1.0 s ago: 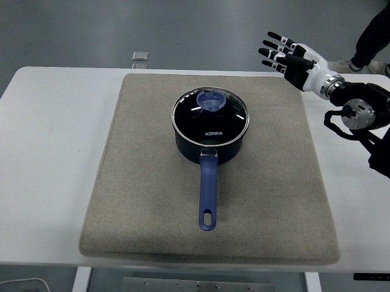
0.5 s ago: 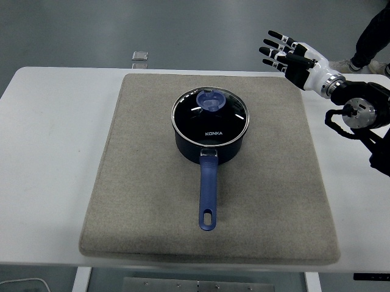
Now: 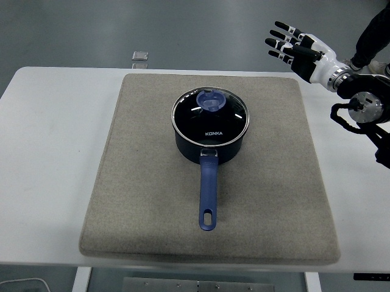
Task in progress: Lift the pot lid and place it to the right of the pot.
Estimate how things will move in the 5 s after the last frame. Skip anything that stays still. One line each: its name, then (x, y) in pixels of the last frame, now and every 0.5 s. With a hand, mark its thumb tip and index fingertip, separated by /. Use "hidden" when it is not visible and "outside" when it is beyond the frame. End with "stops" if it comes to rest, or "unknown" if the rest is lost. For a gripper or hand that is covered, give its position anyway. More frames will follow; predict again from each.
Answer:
glass lid with blue knob: (210, 116) (210, 116) (210, 116) (210, 116) (210, 116) (210, 116) (210, 116) (210, 115) (210, 106) (232, 94) (275, 96)
black and white robot hand: (266, 41)/(275, 23) (264, 29)/(274, 6) (237, 46)/(237, 7) (225, 85)/(204, 48) (223, 107)/(189, 76) (225, 111)/(193, 90) (225, 111)/(197, 92) (224, 109)/(197, 91) (223, 101)/(195, 84) (241, 89)/(217, 70) (286, 91)/(265, 71)

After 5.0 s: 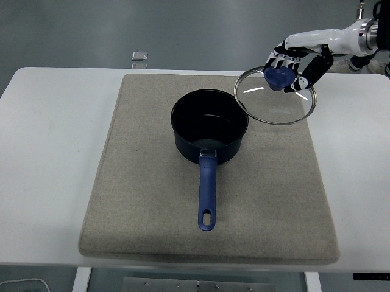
glass lid with blue knob: (275, 95) (275, 117) (284, 113) (283, 120) (280, 128) (278, 132) stops
black and white robot hand: (286, 90)/(265, 70) (289, 115)/(272, 97) (298, 112)/(282, 94) (296, 118)/(281, 101) (291, 126)/(277, 107) (288, 130)/(272, 108) (286, 127)/(266, 100) (277, 98)/(262, 64) (268, 56)/(265, 23) (268, 45)/(274, 21) (272, 48)/(280, 29)

